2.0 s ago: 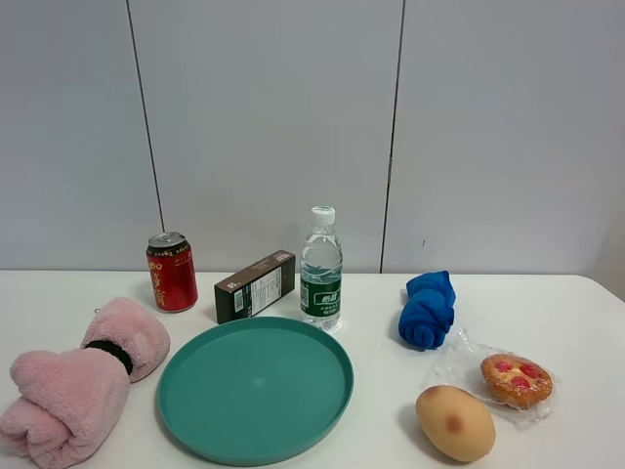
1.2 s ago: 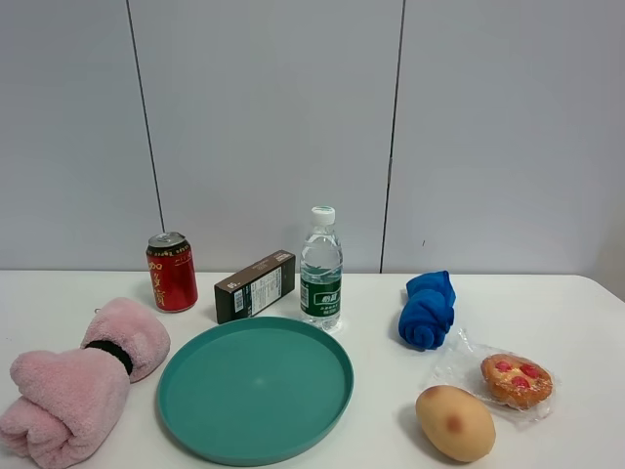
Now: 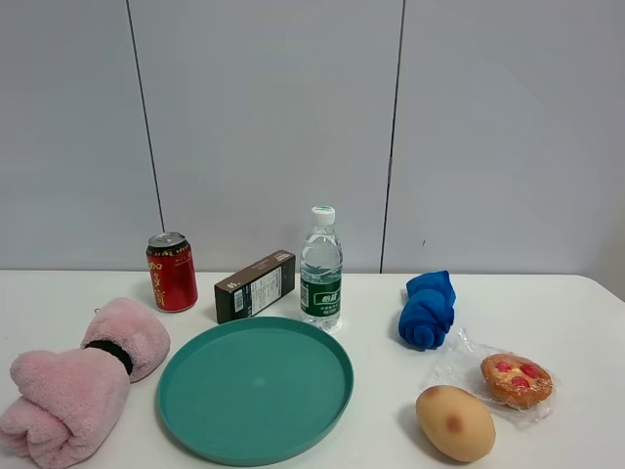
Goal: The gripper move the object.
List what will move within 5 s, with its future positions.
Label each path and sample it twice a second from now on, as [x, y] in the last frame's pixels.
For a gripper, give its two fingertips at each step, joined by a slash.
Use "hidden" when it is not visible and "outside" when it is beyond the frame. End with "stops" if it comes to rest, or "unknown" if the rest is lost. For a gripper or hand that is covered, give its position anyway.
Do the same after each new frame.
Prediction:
dark brown box: [255, 287] [255, 287] [255, 287] [255, 287] [255, 287] [255, 287] [255, 287] [255, 287] [254, 285] [245, 234] [255, 183]
black robot gripper: outside [0, 66]/[32, 80] [147, 116]/[221, 129] [195, 186]/[255, 210] [215, 226]/[264, 249] [228, 257]/[267, 277] [237, 278]/[272, 295] [238, 290]/[274, 307] [243, 293]/[265, 303] [239, 241]/[254, 248] [248, 189]/[268, 196]

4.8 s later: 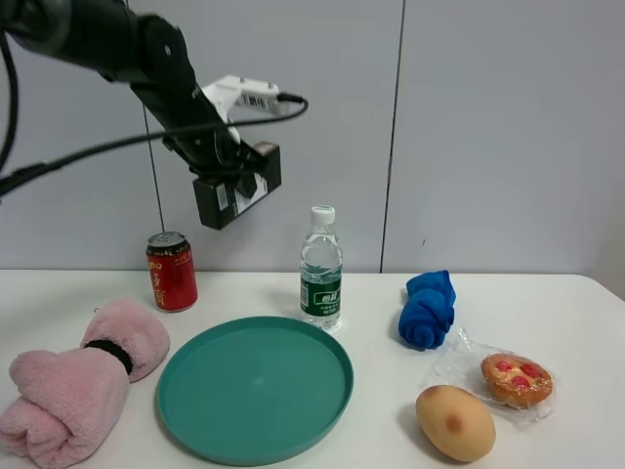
dark brown box: [237, 185] [293, 179] [337, 201] [359, 278] [381, 319] [392, 320] [398, 349] [388, 356] [384, 358] stops
round teal plate: [255, 390] [255, 390] [255, 390] [255, 390] [255, 390] [255, 390] [255, 390] [255, 390] [255, 390] [243, 390] [231, 391]
black robot gripper: [231, 191]/[249, 197] [284, 187]/[309, 193] [328, 209]/[357, 215] [350, 285]/[378, 290] [371, 325]/[401, 329] [384, 325]/[415, 327] [389, 351]/[419, 352] [378, 358]/[407, 361] [374, 360]/[402, 364] [356, 369]/[414, 376] [344, 344]/[432, 351]

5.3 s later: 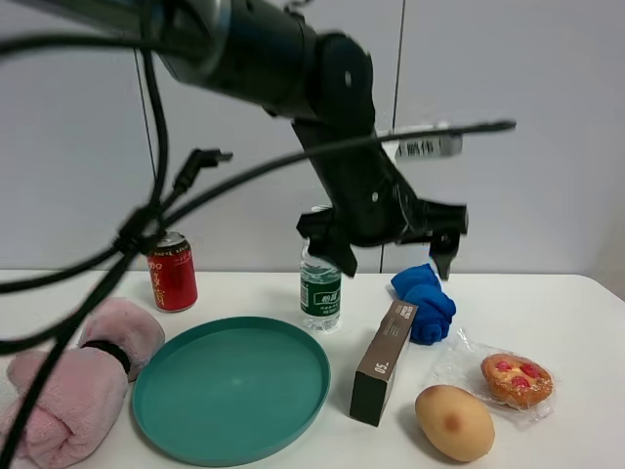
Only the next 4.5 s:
black robot gripper: [351, 277]/[444, 280] [271, 76]/[365, 82] [61, 5]/[136, 16] outside outside outside outside outside outside outside

